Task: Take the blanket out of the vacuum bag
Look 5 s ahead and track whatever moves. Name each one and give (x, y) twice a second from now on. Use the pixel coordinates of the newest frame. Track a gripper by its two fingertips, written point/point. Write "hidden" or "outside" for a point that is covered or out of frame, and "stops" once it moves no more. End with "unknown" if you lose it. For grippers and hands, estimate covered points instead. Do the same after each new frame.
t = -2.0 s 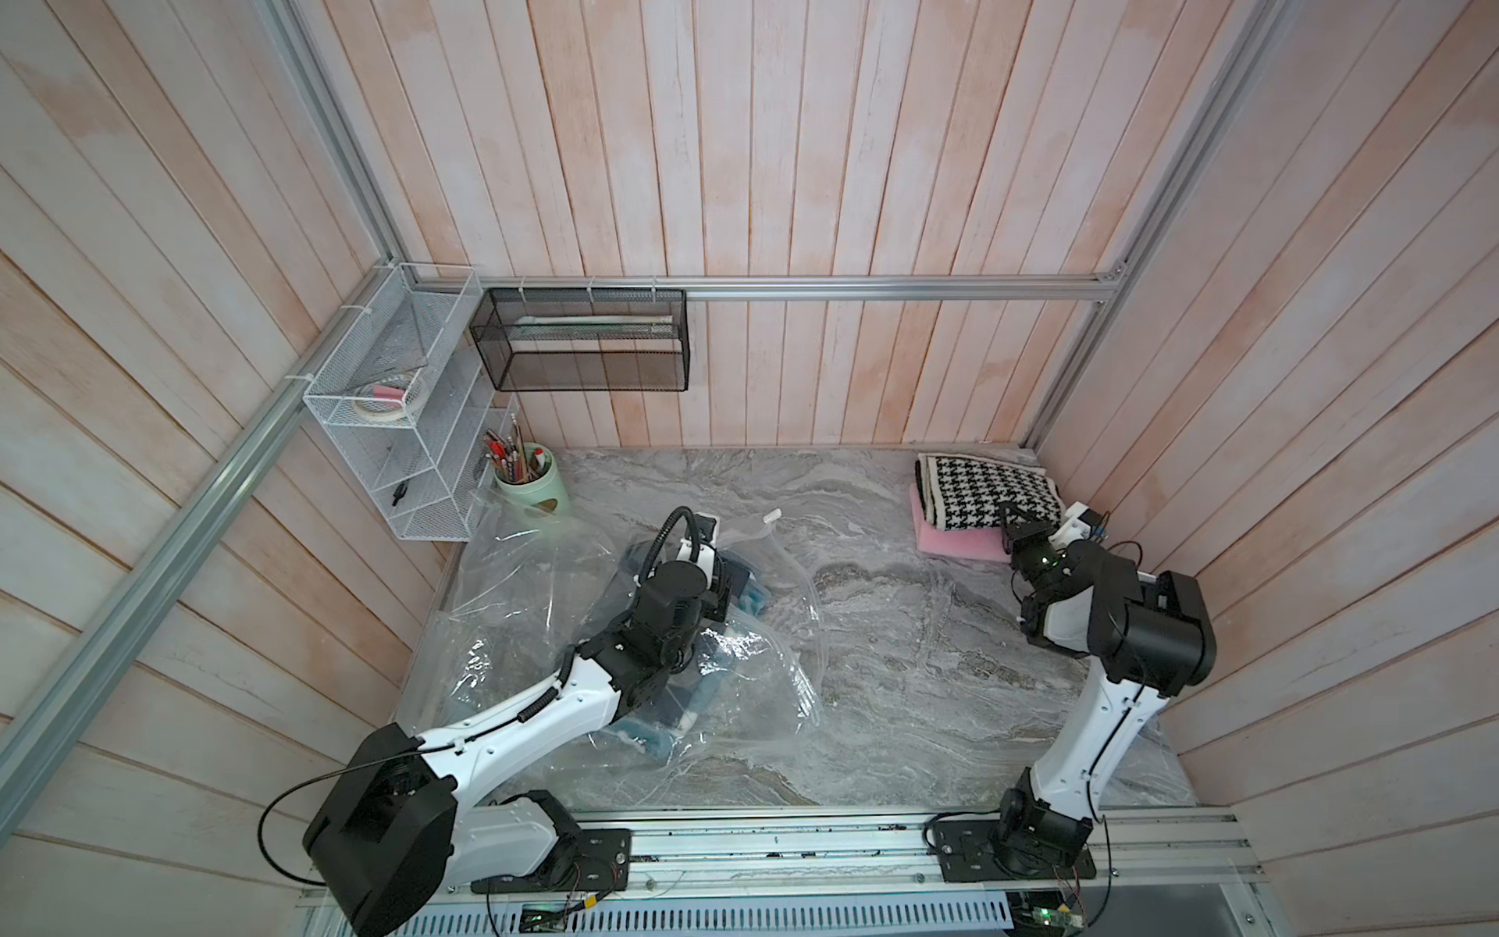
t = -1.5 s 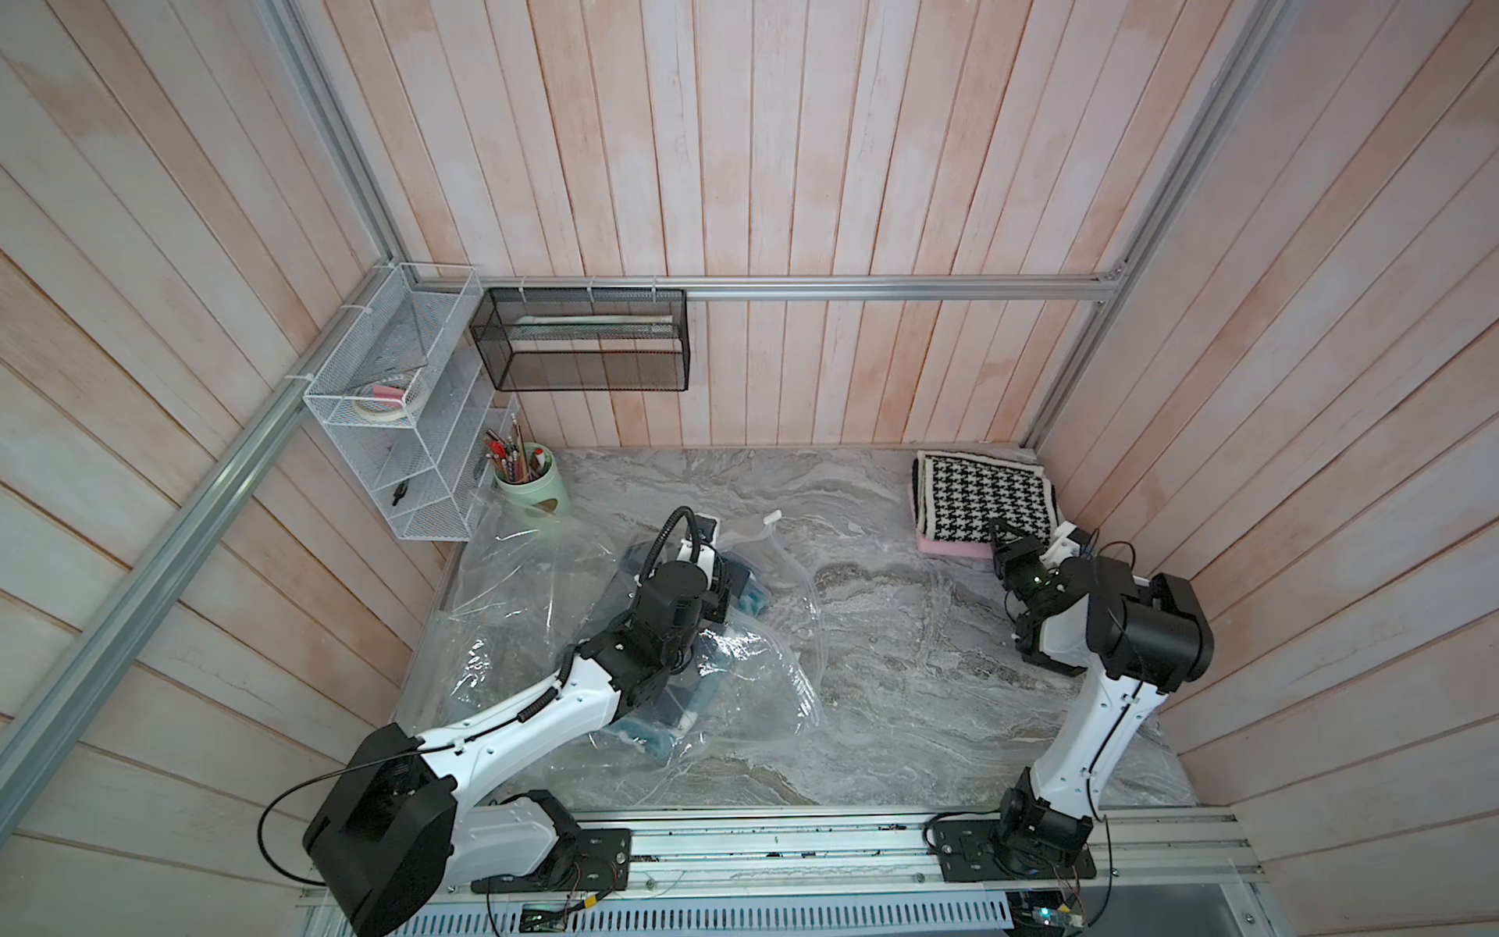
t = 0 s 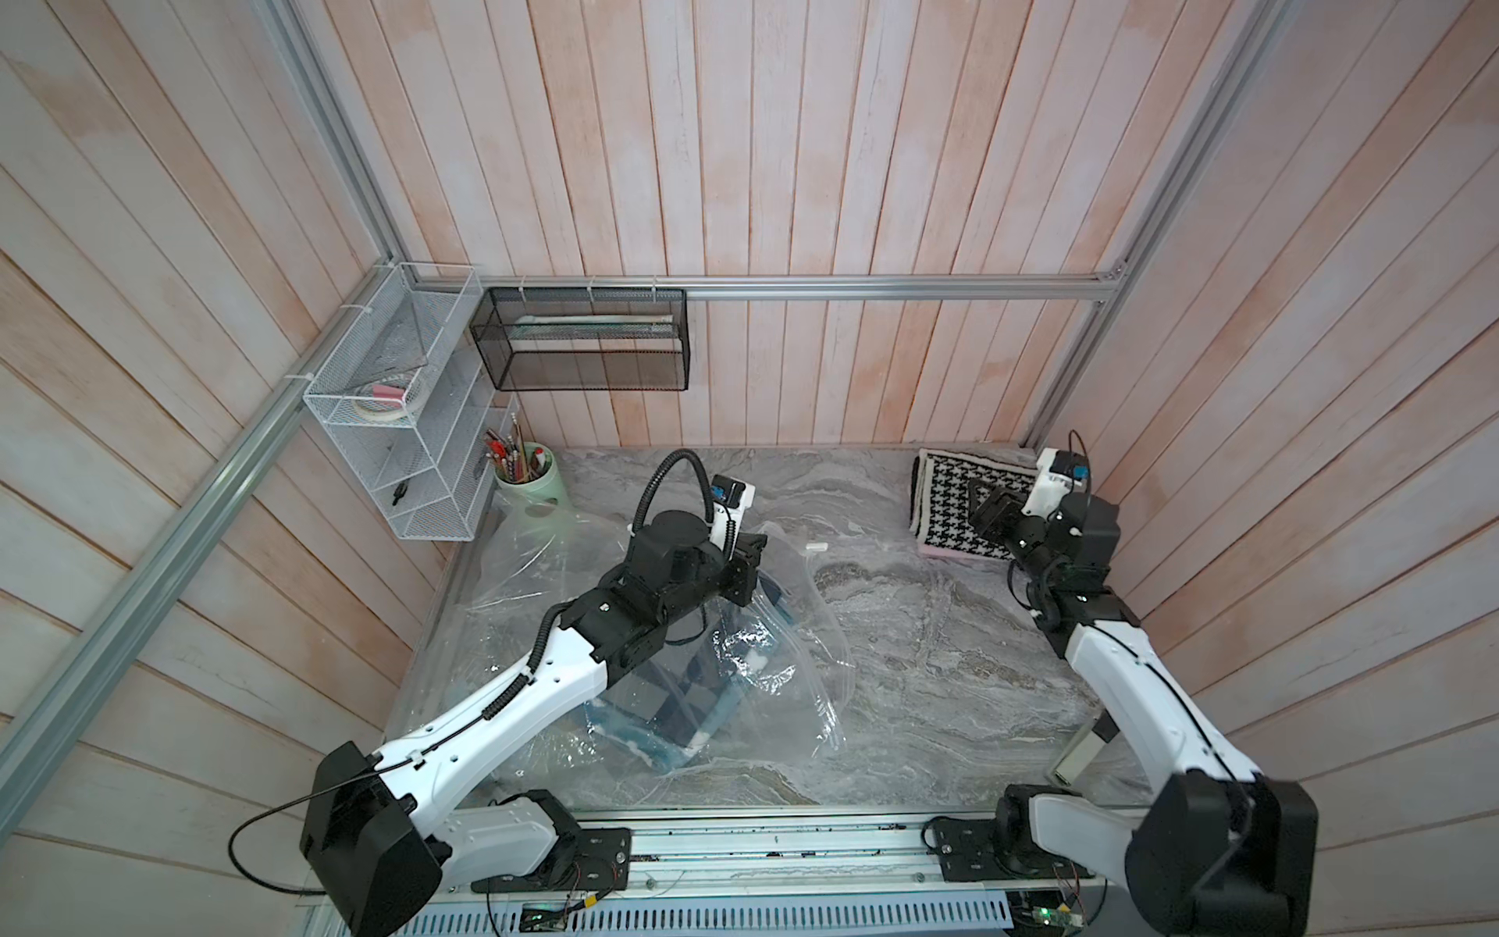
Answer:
robot's left gripper: (765, 540)/(765, 540) (757, 563)/(757, 563) (757, 547)/(757, 547) (746, 550)/(746, 550) (744, 554)/(744, 554) (739, 553)/(739, 553) (735, 559)/(735, 559) (733, 561)/(733, 561) (729, 563)/(729, 563) stops
robot's right gripper: (973, 483)/(1000, 493) (919, 554)/(942, 561) (835, 612)/(848, 618) (770, 635)/(783, 639) (749, 637)/(762, 645) (736, 629)/(748, 637) (735, 638)/(754, 646) (729, 639)/(749, 646) (718, 627)/(736, 634) (701, 618)/(716, 624) (701, 621)/(702, 621)

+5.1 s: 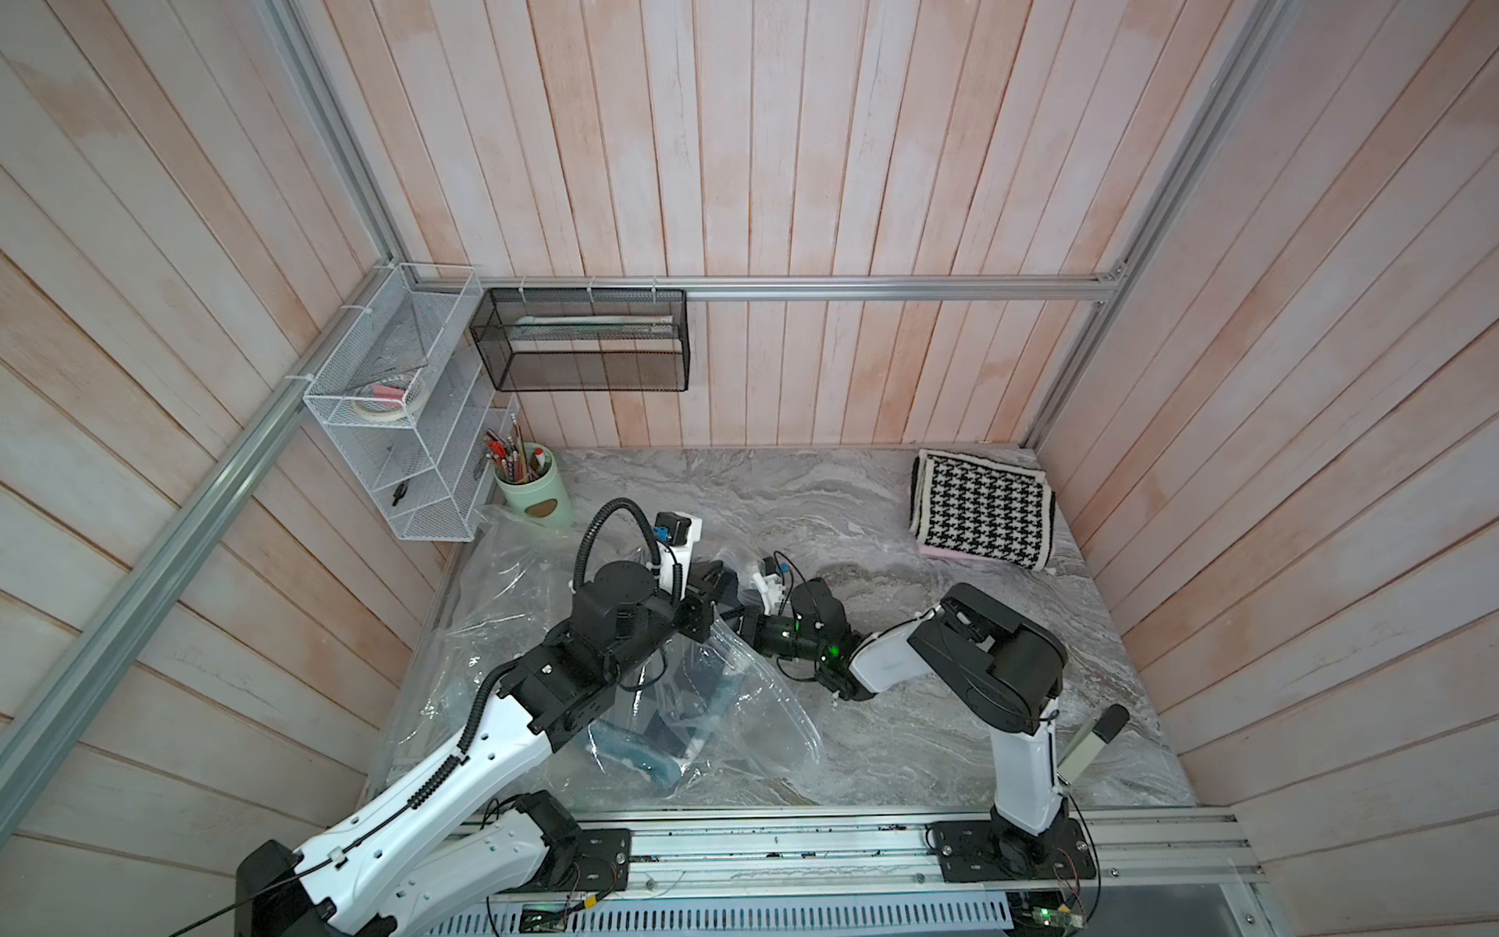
grey and navy plaid blanket: (682, 663) (688, 657) (700, 644) (728, 630) (764, 623) (760, 628) (757, 632) (746, 630) (751, 624) (771, 606) (803, 587)
robot's left gripper: (720, 566)/(720, 566) (703, 536)/(703, 536) (699, 535)/(699, 535) (689, 534)/(689, 534) (685, 538)/(685, 538) (684, 540)/(684, 540) (682, 542)/(682, 542) (679, 542)/(679, 542) stops
robot's right gripper: (704, 624)/(705, 625) (713, 622)/(714, 623) (708, 600)/(709, 600) (743, 587)/(744, 587) (809, 587)/(811, 587) (817, 610)/(819, 611) (803, 606)/(813, 609) (777, 602)/(777, 602) (776, 585)/(777, 586) (797, 562)/(798, 563) (840, 537)/(841, 537)

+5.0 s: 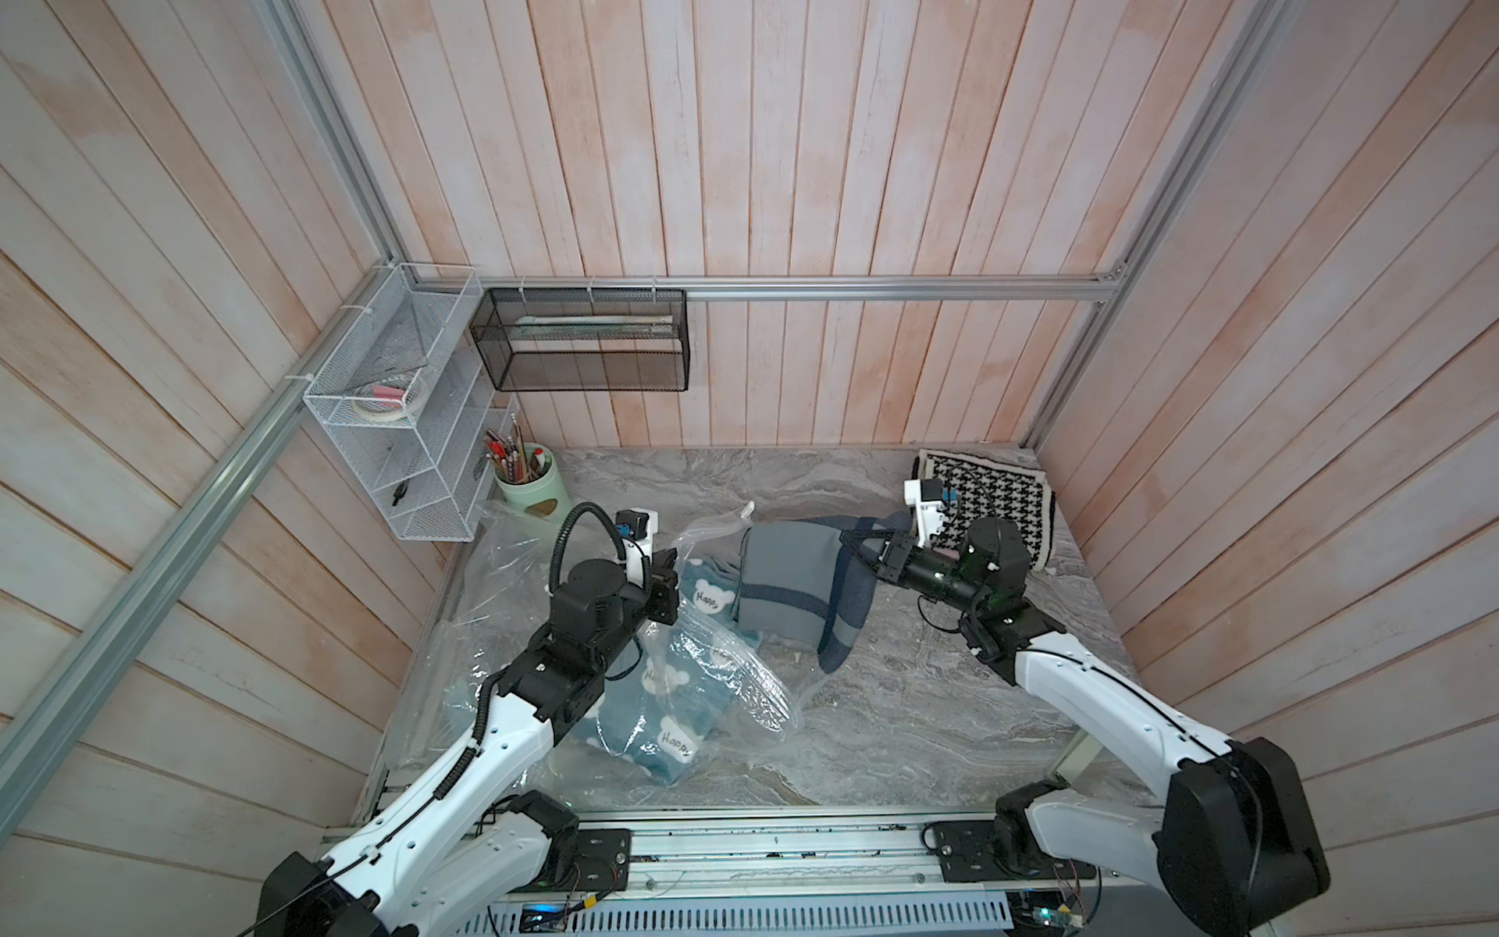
grey and navy plaid blanket: (806, 586) (841, 541) (860, 513) (886, 489) (911, 475) (940, 463) (960, 456) (982, 469) (997, 510) (1001, 515) (1003, 526)
robot's right gripper: (843, 535)/(844, 535) (881, 493)/(882, 493) (892, 466)/(892, 467) (905, 447)/(906, 448) (927, 436)/(928, 437) (960, 433)/(961, 434) (986, 428)/(987, 430) (1021, 453)/(1022, 455) (1056, 514)/(1056, 516) (1055, 525)/(1059, 538) (1072, 550)/(1081, 575)

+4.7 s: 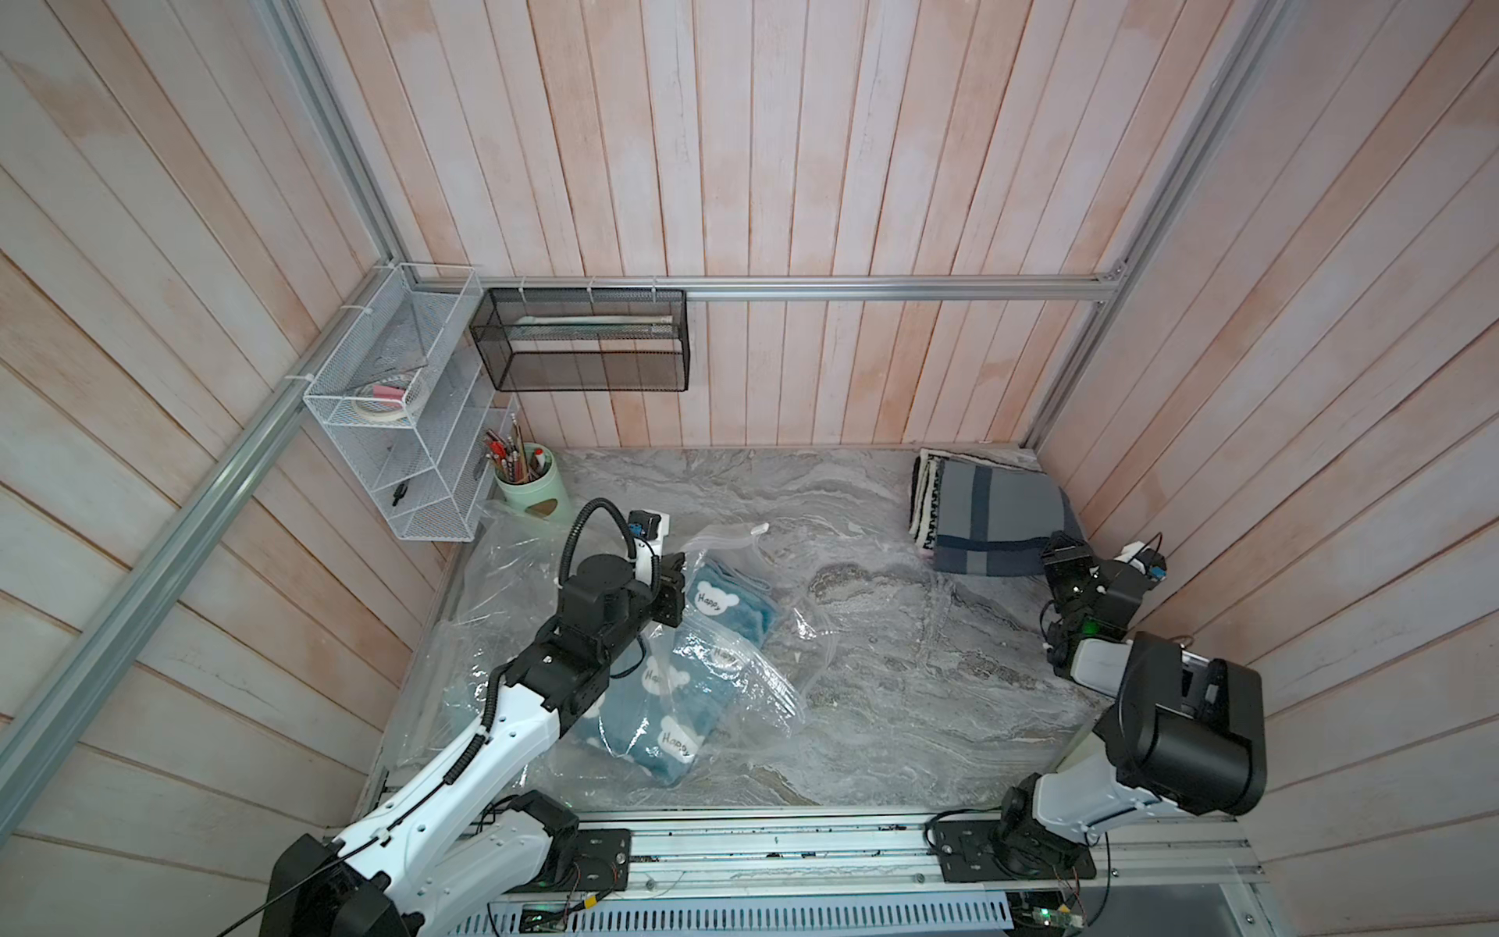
grey and navy plaid blanket: (1002, 518) (1004, 532) (1002, 536) (1002, 536) (1002, 536) (1002, 532) (1002, 532) (1007, 539) (1027, 540) (1042, 528) (1035, 513)
robot's right gripper: (1058, 534)/(1064, 552) (1078, 578)/(1088, 606) (1061, 533)/(1086, 556) (962, 494)/(992, 506) (944, 495)/(976, 505) (942, 493)/(973, 502) (953, 498)/(962, 501) (962, 503)/(964, 503) (983, 498)/(985, 498) (1046, 480)/(1047, 481) (1036, 445)/(1038, 446)

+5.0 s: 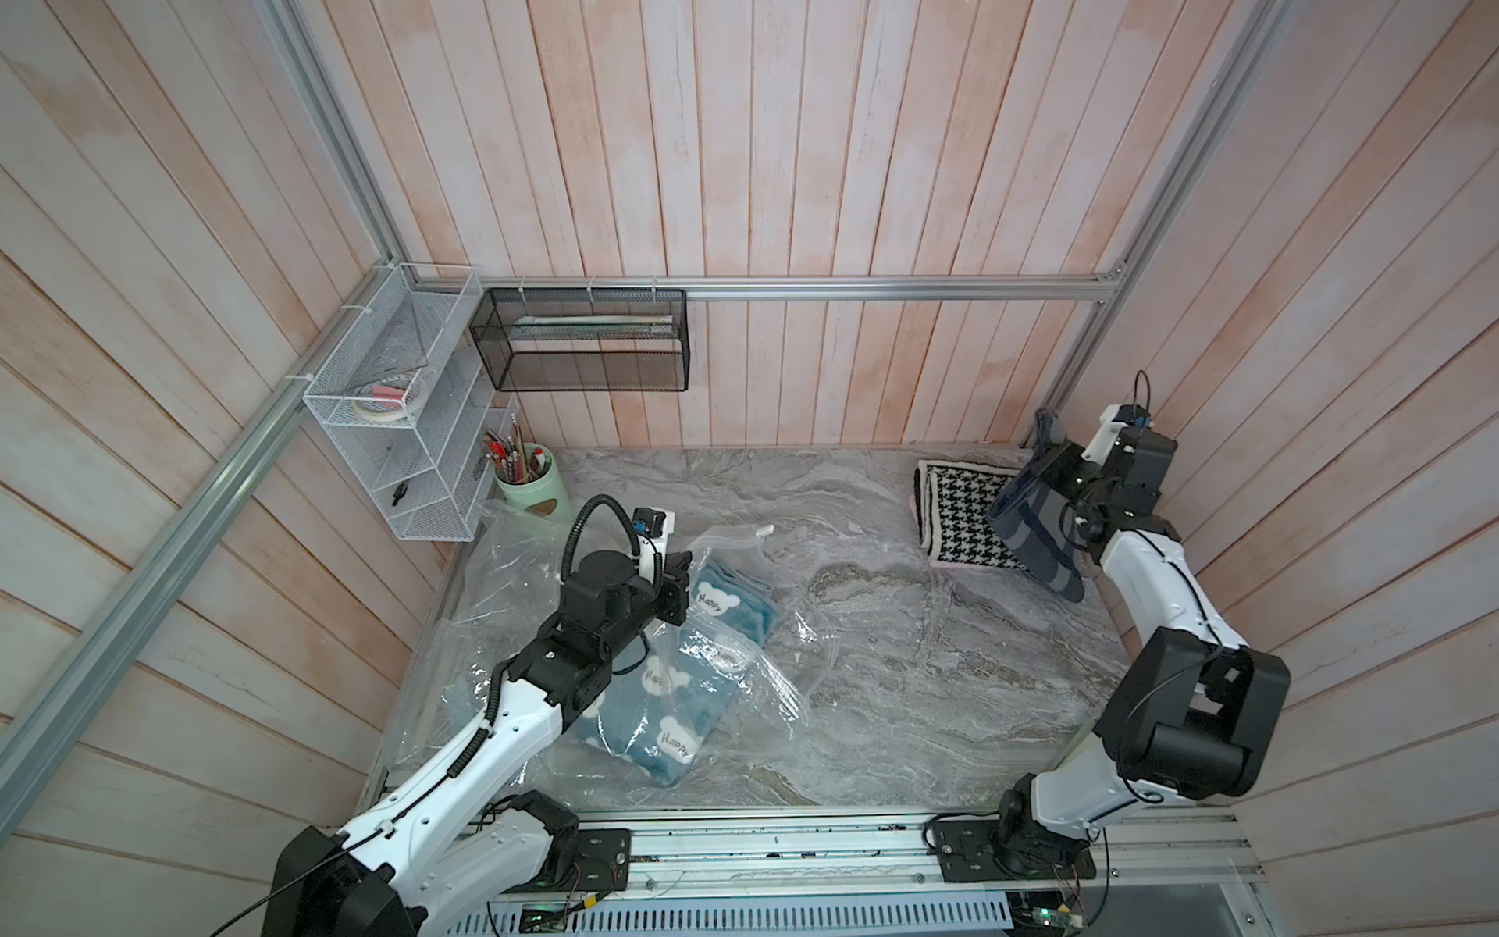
grey and navy plaid blanket: (1038, 513) (1002, 515) stops
robot's right gripper: (1044, 447)/(1046, 448) (970, 451)/(971, 452) (939, 462)/(943, 464) (961, 431)/(988, 442) (956, 492)/(980, 506) (950, 470)/(973, 483) (967, 450)/(993, 462) (887, 502)/(907, 510) (790, 581)/(805, 584) (752, 628)/(769, 633) (753, 643)/(770, 651)

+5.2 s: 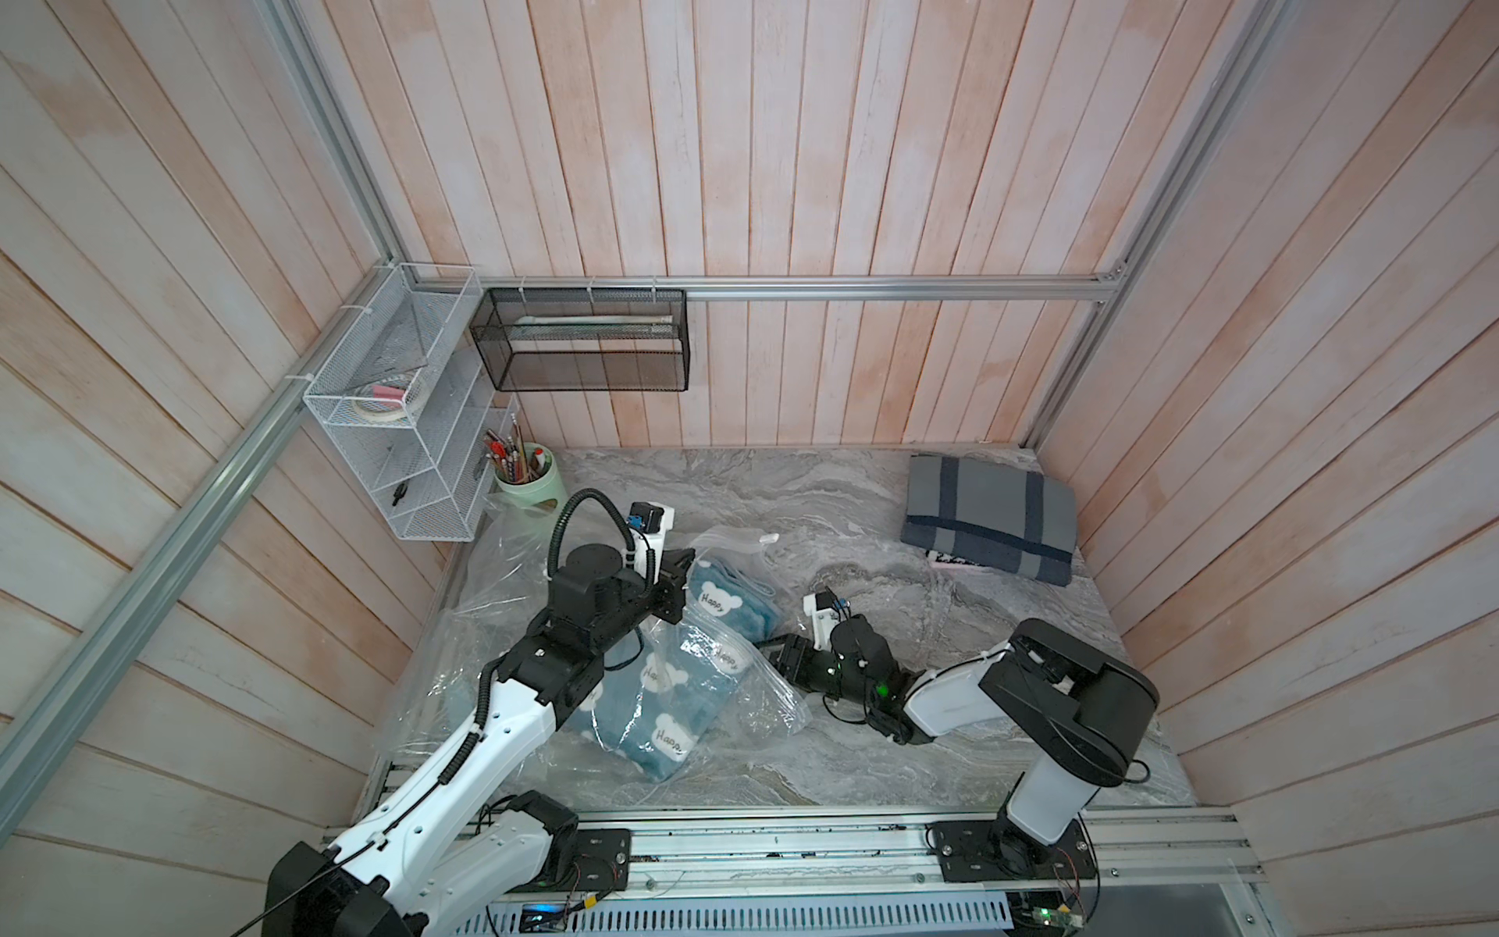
teal blanket with white patterns: (672, 665) (672, 667) (670, 668) (664, 668) (660, 668) (659, 670) (660, 670) (669, 664) (694, 645) (719, 627) (735, 621)
robot's right gripper: (752, 648)/(769, 657) (745, 648)/(762, 658) (730, 641)/(747, 650) (705, 643)/(723, 650) (698, 644)/(703, 646) (702, 646)/(703, 646) (699, 636)/(700, 636) (706, 624)/(707, 624) (716, 607)/(717, 607) (745, 560)/(746, 560) (778, 547)/(779, 548)

